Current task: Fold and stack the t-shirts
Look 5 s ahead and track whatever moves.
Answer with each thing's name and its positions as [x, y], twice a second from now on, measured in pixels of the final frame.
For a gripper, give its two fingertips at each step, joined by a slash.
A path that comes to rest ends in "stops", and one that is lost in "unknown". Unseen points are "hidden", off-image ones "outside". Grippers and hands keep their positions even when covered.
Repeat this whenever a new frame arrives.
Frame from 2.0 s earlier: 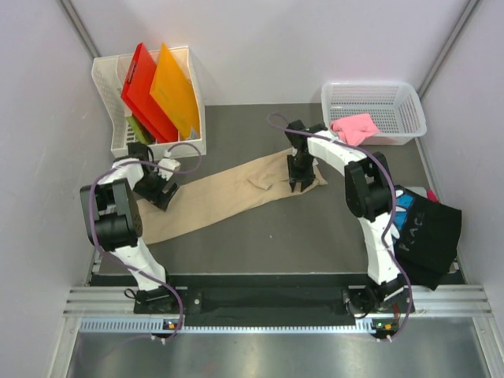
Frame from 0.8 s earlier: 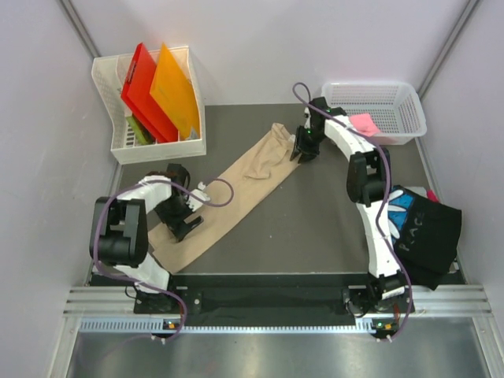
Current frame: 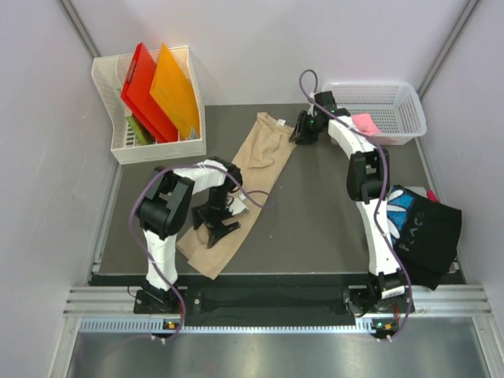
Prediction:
tan t-shirt: [239, 195] [252, 191] [254, 191] [254, 191] [254, 191] [254, 191] [254, 191] [254, 188] [255, 186] stops
robot's left gripper: [199, 230]/[212, 248] [228, 227]/[242, 242] [216, 207]/[230, 219] [171, 209]/[191, 217] [209, 224]/[222, 234] [209, 235]/[222, 244] [202, 239]/[218, 247] [178, 245]/[196, 255] [197, 206]/[215, 215] [221, 198]/[238, 206] [142, 179]/[165, 184]
robot's right gripper: [291, 141]/[296, 143] [293, 138]/[298, 140] [283, 145]/[292, 147] [276, 150]/[289, 149] [260, 180]/[271, 181] [247, 176]/[256, 177] [246, 171]/[254, 173] [254, 163]/[261, 166] [269, 145]/[276, 150] [249, 151]/[264, 157] [257, 143]/[279, 144]

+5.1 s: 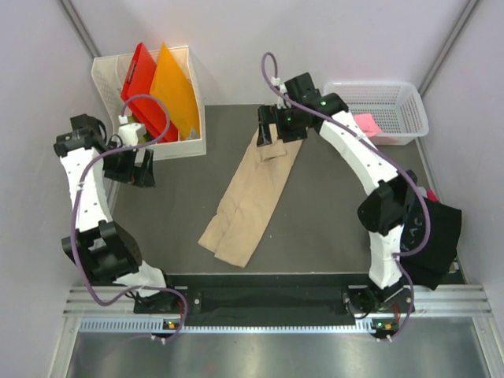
tan t-shirt: [257, 184] [257, 184] [257, 184] [257, 184] [257, 184] [257, 184] [257, 184] [257, 184] [254, 197] [254, 201] [259, 185]
robot's left gripper: [133, 179]/[156, 185] [100, 193]/[127, 196] [106, 203]/[132, 203] [111, 209]/[135, 208] [113, 212]/[135, 210] [113, 212]/[135, 210] [115, 215]/[137, 213] [115, 215]/[137, 214] [116, 216]/[138, 214] [114, 211]/[136, 209] [113, 210]/[135, 208]
robot's right gripper: [257, 146]/[281, 142] [248, 249]/[264, 222] [226, 266]/[239, 238] [209, 258]/[224, 235] [209, 263]/[224, 241] [220, 262]/[234, 241] [217, 258]/[231, 238] [225, 245]/[226, 243] [225, 262]/[225, 262] [221, 258]/[222, 257] [241, 202]/[242, 202]

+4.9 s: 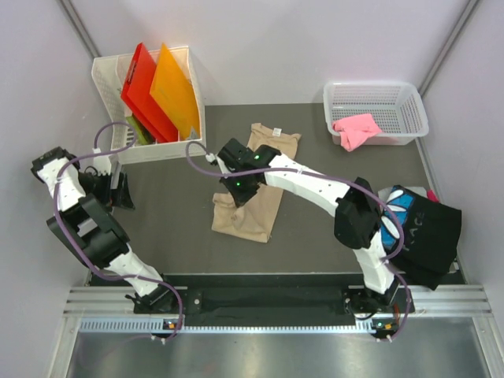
tan t-shirt: [259, 186] [260, 183] [260, 183] [260, 183] [260, 183] [260, 183] [260, 183] [260, 183] [260, 183] [260, 183] [255, 197]
robot's right gripper: [238, 206]/[239, 205] [249, 193]/[250, 192] [263, 166]/[279, 160] [277, 166]/[294, 159] [237, 231]/[247, 214] [237, 240]/[244, 225] [243, 238]/[250, 225] [239, 234]/[246, 222] [238, 233]/[245, 221] [243, 226]/[243, 225] [240, 239]/[240, 238]

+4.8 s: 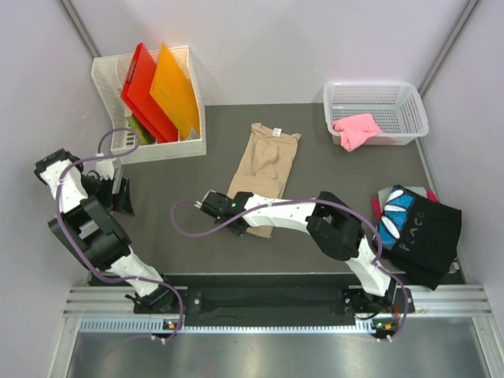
tan t-shirt: [260, 183] [249, 214] [242, 220] [244, 213] [246, 206] [248, 201] stops
robot's left gripper: [111, 216]/[134, 214] [111, 215]/[134, 214] [111, 215]/[134, 213] [111, 214]/[133, 213] [113, 217]/[136, 216] [115, 222]/[137, 222] [141, 178]/[162, 188] [192, 176]/[208, 192] [158, 183]/[178, 194] [147, 186]/[168, 196] [143, 190]/[165, 199]
robot's right gripper: [243, 227]/[243, 226] [228, 257]/[228, 256] [225, 249]/[225, 248] [235, 202]/[235, 201] [244, 184]/[244, 183] [261, 174]/[261, 174] [262, 160]/[282, 155] [246, 174]/[258, 180] [243, 191]/[254, 198] [239, 184]/[252, 189] [227, 228]/[240, 232]

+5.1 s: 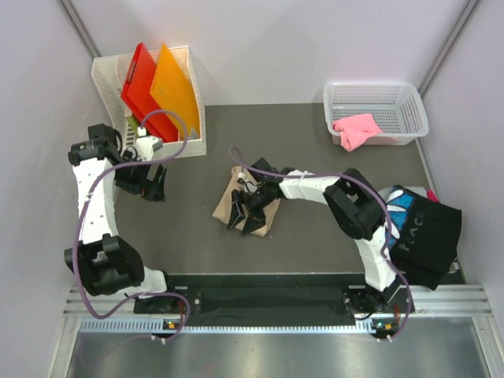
tan t-shirt: [249, 201] [250, 202] [250, 203] [250, 203] [250, 202] [250, 202] [250, 202] [250, 202] [250, 203] [259, 194] [276, 178]
robot's left gripper: [142, 190]/[164, 199] [140, 190]/[162, 200] [134, 191]/[157, 201] [134, 191]/[157, 201] [133, 189]/[156, 200] [132, 178]/[156, 191] [195, 181]/[210, 200] [223, 192]/[236, 210] [237, 196]/[251, 211] [236, 201]/[250, 216] [220, 189]/[236, 204]
robot's right gripper: [228, 229]/[241, 234] [209, 197]/[222, 201] [219, 218]/[231, 223] [217, 206]/[228, 209] [222, 201]/[233, 206] [245, 165]/[254, 171] [274, 168]/[283, 175] [270, 165]/[277, 171] [260, 183]/[266, 190] [254, 197]/[257, 200] [254, 201]/[255, 201]

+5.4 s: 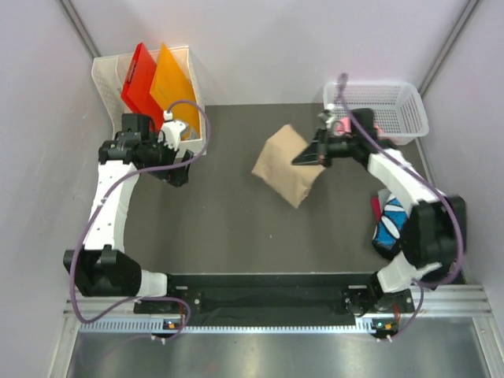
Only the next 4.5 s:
tan t-shirt: [289, 165] [337, 173] [379, 193] [390, 204] [400, 215] [410, 226] [411, 228] [414, 228] stops
robot's left gripper: [164, 168]/[187, 180] [163, 173]/[185, 185] [166, 172]/[186, 185] [157, 175]/[176, 186] [154, 176]/[171, 187] [146, 179]/[163, 189] [143, 175]/[161, 185] [141, 175]/[159, 186] [138, 179]/[157, 190] [132, 176]/[153, 189]
robot's right gripper: [292, 163]/[292, 164] [341, 169]/[342, 170] [382, 185]/[383, 186] [419, 181]/[419, 182] [420, 231]/[421, 232] [427, 217]/[442, 247] [415, 194]/[428, 223] [404, 220]/[422, 245] [403, 176]/[425, 197] [358, 150]/[383, 166]

